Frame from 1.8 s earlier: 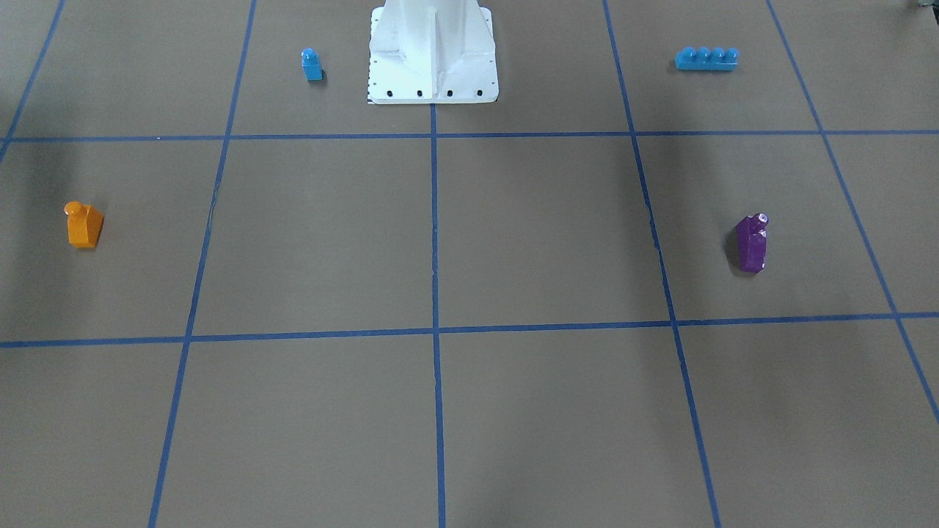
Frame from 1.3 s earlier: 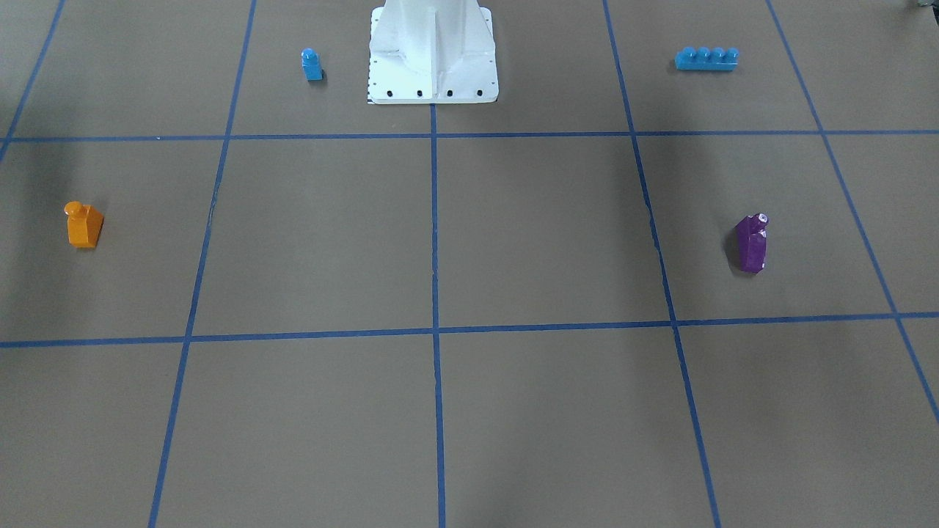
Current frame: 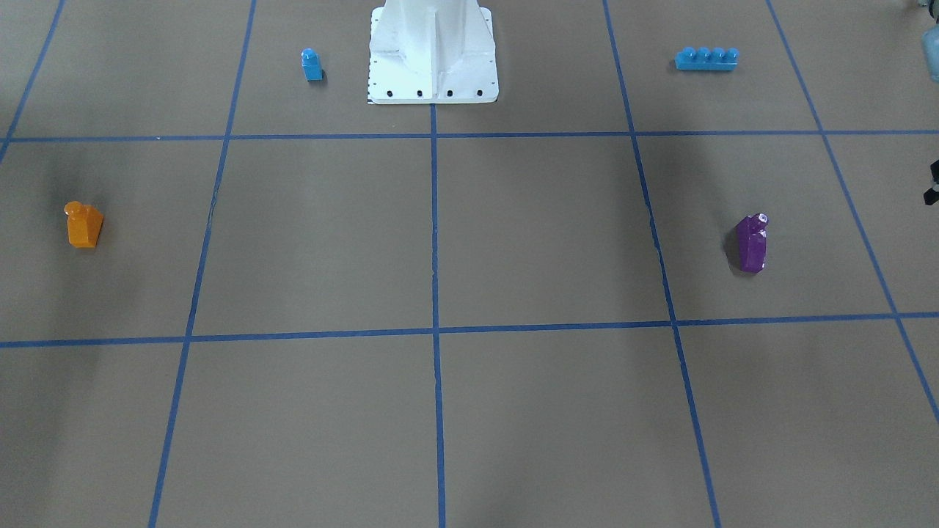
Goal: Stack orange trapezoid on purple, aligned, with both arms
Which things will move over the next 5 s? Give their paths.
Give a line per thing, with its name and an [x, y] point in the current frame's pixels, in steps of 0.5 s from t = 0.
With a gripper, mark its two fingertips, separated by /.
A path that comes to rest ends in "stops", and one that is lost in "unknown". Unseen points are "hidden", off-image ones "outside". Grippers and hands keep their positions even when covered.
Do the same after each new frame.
purple trapezoid block: [751, 243] [751, 243] [751, 243] [751, 243] [751, 243] [736, 240] [718, 235] [625, 234] [480, 236] [458, 236] [448, 235]
robot's left gripper: outside/[925, 203] [871, 216]/[821, 209] [807, 217]/[760, 209] [786, 228]/[741, 220] [773, 235]/[735, 228] [764, 237]/[746, 234] [750, 226]/[731, 223] [610, 211]/[591, 209] [480, 220]/[461, 220] [450, 224]/[432, 223] [447, 222]/[429, 221]

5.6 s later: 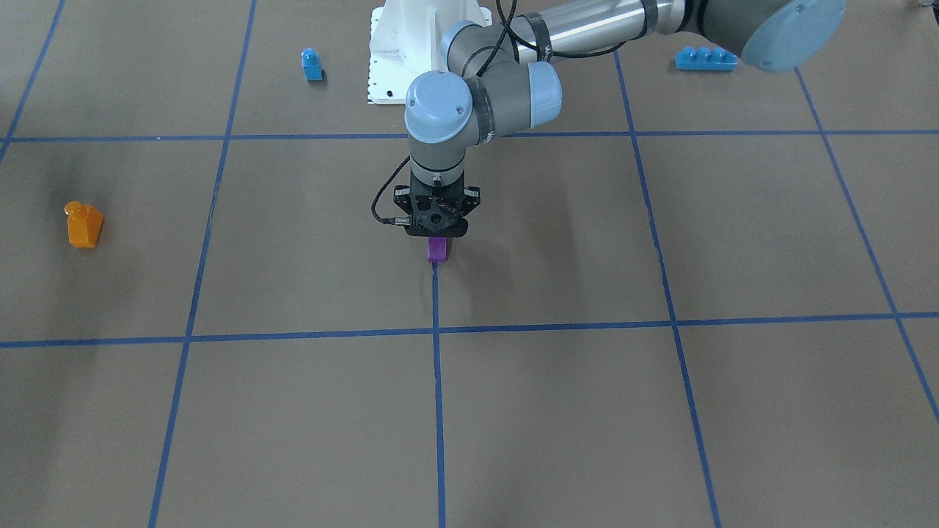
orange trapezoid block: [84, 226] [84, 226] [84, 226] [84, 226] [84, 226] [84, 226] [87, 226] [112, 226] [136, 226] [218, 218] [333, 207]
robot's left gripper: [448, 222]/[429, 221] [456, 224]/[414, 221] [483, 219]/[431, 215] [638, 202]/[583, 188] [745, 204]/[688, 185] [751, 204]/[694, 185] [749, 204]/[691, 186] [750, 204]/[693, 185] [789, 200]/[730, 180] [873, 190]/[813, 168] [896, 182]/[835, 161]
robot's right gripper: outside outside [12, 234]/outside [51, 232]/outside [82, 221]/[28, 224] [107, 219]/[54, 222] [99, 222]/[69, 223] [106, 218]/[87, 220] [139, 218]/[120, 221] [230, 212]/[209, 214] [362, 193]/[341, 193]

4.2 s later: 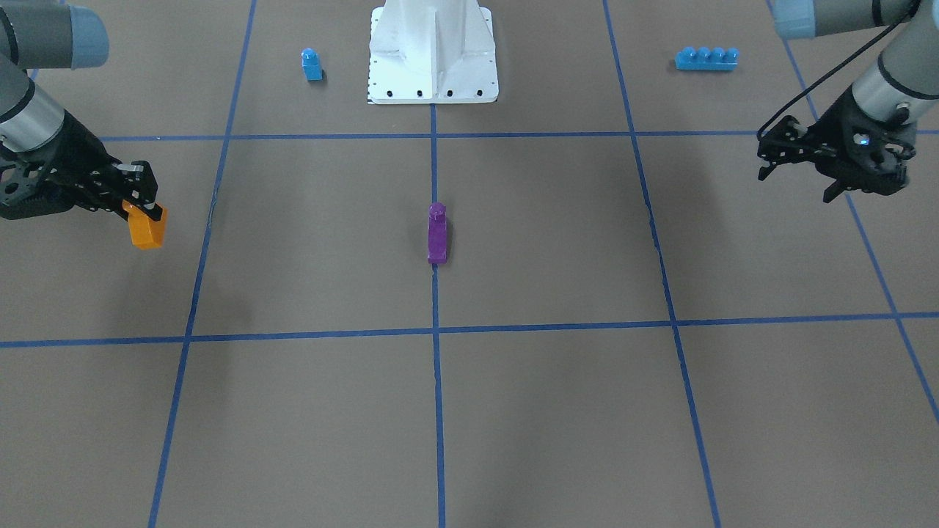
orange trapezoid block: [145, 226] [261, 214] [376, 202] [412, 204] [424, 211] stops
robot's left gripper: [823, 198]/[763, 177] [886, 186]/[825, 165] [897, 181]/[836, 160] [893, 179]/[833, 157] stops
robot's right gripper: [161, 218]/[141, 221] [281, 204]/[260, 205] [400, 193]/[379, 193] [437, 208]/[417, 207] [444, 212]/[424, 211] stops

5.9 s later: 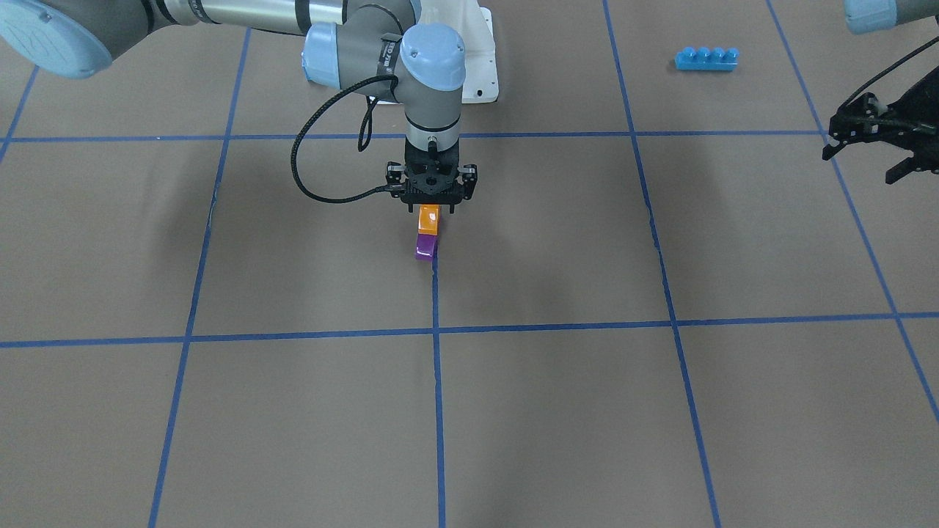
robot's left gripper: [886, 179]/[827, 157] [887, 179]/[828, 157] [924, 182]/[863, 161] outside outside outside outside stops
robot's right gripper: [448, 212]/[415, 212] [453, 218]/[402, 216] [377, 240]/[320, 240] [169, 258]/[102, 269] outside outside outside outside outside outside outside

